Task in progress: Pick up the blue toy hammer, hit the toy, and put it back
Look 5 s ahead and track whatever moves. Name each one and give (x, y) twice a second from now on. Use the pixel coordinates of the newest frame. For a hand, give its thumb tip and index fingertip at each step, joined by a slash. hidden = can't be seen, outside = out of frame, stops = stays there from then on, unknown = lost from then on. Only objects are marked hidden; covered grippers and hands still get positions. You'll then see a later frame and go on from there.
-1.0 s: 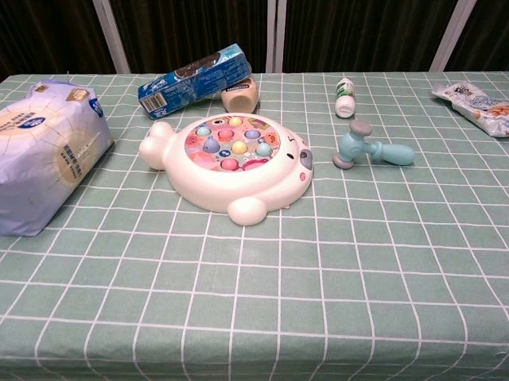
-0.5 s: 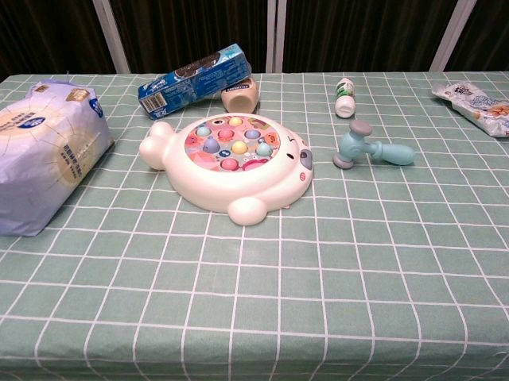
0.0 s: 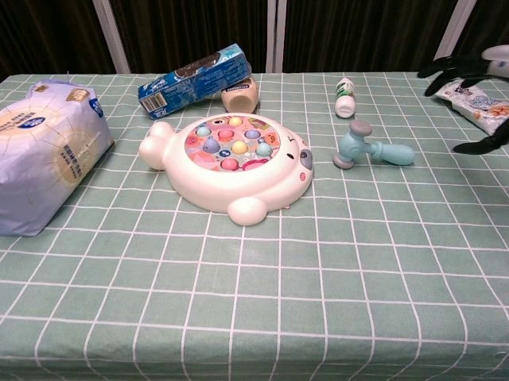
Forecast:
blue toy hammer: (371, 148) (371, 148) (371, 148) (371, 148) (371, 148) (373, 127) (322, 110) (300, 129) (289, 100) (271, 109) (263, 109)
five-fingered robot hand: (455, 149)/(426, 94) (385, 152)/(376, 128) (371, 153)/(368, 141) (368, 153)/(368, 141) (367, 152)/(367, 141) (365, 131)/(365, 120) (314, 115)/(311, 102) (291, 133)/(285, 121) (281, 105)/(277, 93) (262, 114)/(258, 101) (254, 115)/(249, 102)

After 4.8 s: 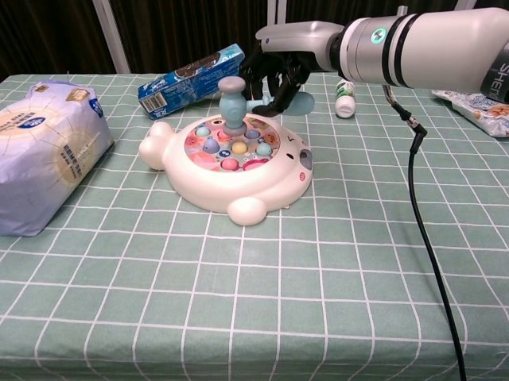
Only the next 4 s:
blue toy hammer: (263, 105) (263, 116) (258, 138) (322, 123) (365, 126) (371, 147) stops
five-fingered robot hand: (254, 110)/(250, 98) (254, 121)/(248, 109) (251, 144)/(244, 131) (312, 128)/(308, 115) (355, 130)/(353, 118) (366, 152)/(363, 138) (370, 157)/(364, 137) (389, 145)/(378, 119) (414, 125)/(398, 98)

